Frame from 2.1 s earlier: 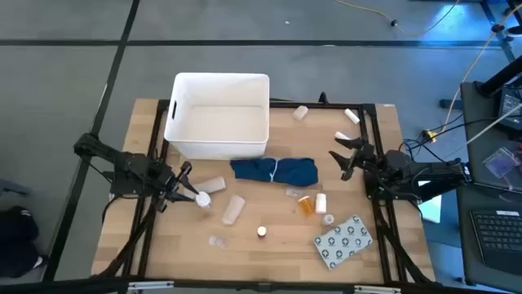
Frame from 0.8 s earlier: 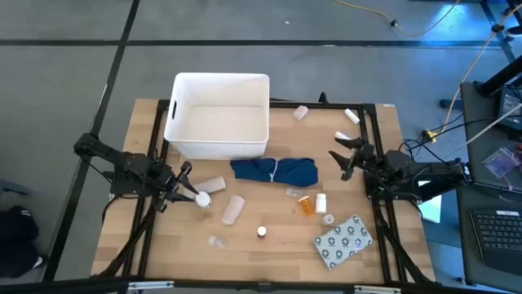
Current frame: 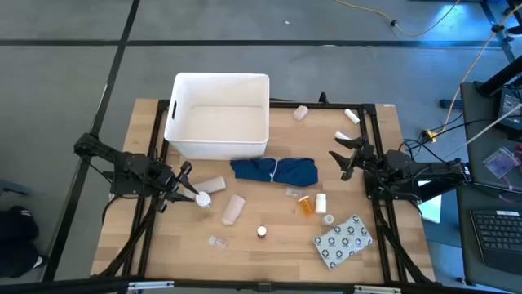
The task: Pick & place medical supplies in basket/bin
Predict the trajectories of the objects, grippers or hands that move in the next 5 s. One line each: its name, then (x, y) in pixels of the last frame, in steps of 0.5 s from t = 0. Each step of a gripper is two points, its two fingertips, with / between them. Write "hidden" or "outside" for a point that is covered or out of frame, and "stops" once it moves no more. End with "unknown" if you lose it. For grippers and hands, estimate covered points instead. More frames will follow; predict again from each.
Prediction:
robot's left gripper: (199, 195)/(195, 202) (199, 195)/(195, 202) (199, 195)/(195, 202) (196, 201)/(191, 207) (191, 206)/(186, 212) (193, 204)/(188, 210) (199, 191)/(196, 198) (169, 176)/(165, 184) (173, 171)/(169, 179) (171, 172)/(167, 183) (169, 170)/(165, 181)

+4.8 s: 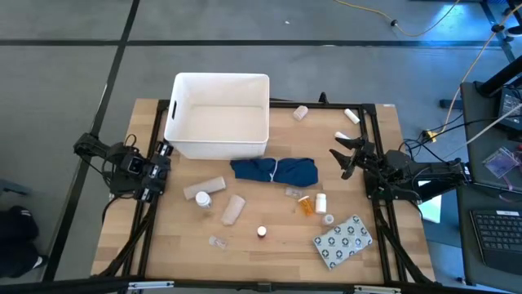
robot's left gripper: (171, 171)/(167, 182) (172, 160)/(168, 172) (177, 146)/(171, 168) (198, 142)/(197, 164) (206, 165)/(207, 186) (186, 172)/(190, 192) (184, 180)/(189, 199) (190, 186)/(195, 204) (188, 184)/(194, 200) (193, 187)/(198, 203) (193, 188)/(198, 204)

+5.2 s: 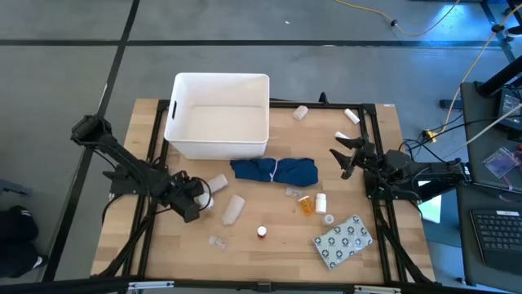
beige bandage roll: (209, 188) (210, 188) (211, 188) (212, 188) (213, 188) (213, 185) (217, 145) (218, 102) hidden hidden hidden
white pill bottle with wide cap: (206, 201) (208, 202) (211, 204) (213, 204) stops
robot's left gripper: (195, 190)/(200, 206) (199, 192)/(205, 208) (196, 192)/(204, 206) (197, 196)/(205, 206) (200, 194)/(206, 201) (198, 194)/(202, 198) (213, 157)/(217, 162) (209, 105)/(214, 111) (204, 94)/(205, 100) (196, 102)/(196, 108) (194, 101)/(193, 108)

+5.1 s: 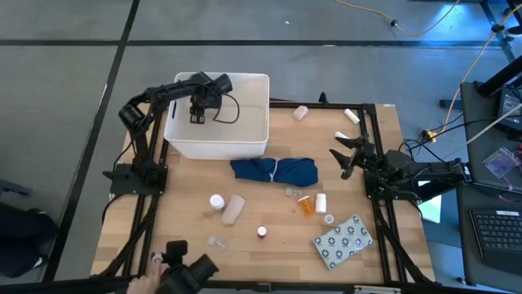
robot's left gripper: (194, 100)/(193, 108) (195, 91)/(195, 101) (200, 90)/(199, 100) (201, 93)/(202, 103) (200, 92)/(202, 105) (195, 79)/(197, 94) (218, 96)/(222, 111) (229, 158)/(232, 175) (233, 194)/(238, 210) (228, 215)/(234, 230) (229, 211)/(238, 225)

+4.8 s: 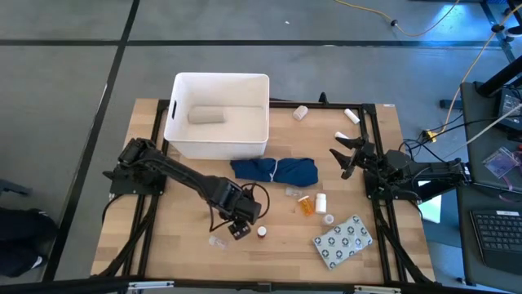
white pill bottle with wide cap: hidden (217, 203) (217, 203) (217, 203) (217, 203) (217, 203) hidden (241, 126) (243, 101) hidden hidden
robot's left gripper: (230, 211)/(238, 225) (223, 198)/(234, 210) (212, 195)/(224, 205) (211, 192)/(224, 201) (208, 196)/(221, 205) (210, 201)/(222, 209) (212, 200)/(220, 207) (230, 163)/(238, 168) (232, 95)/(240, 102) (236, 100)/(242, 107) (237, 109)/(242, 116)

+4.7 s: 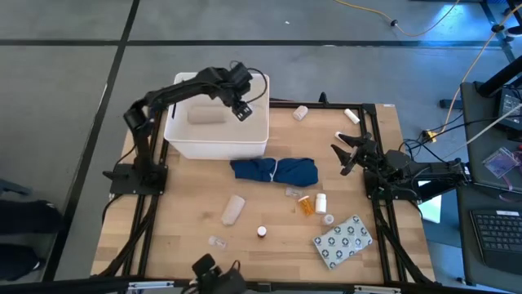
robot's left gripper: (236, 102)/(242, 109) (238, 109)/(243, 116) (240, 104)/(246, 111) (241, 104)/(246, 112) (242, 107)/(248, 115) (243, 108)/(249, 116) (242, 95)/(249, 102) (249, 128)/(251, 139) (251, 180)/(254, 192) (255, 199)/(260, 213) (239, 198)/(249, 213)

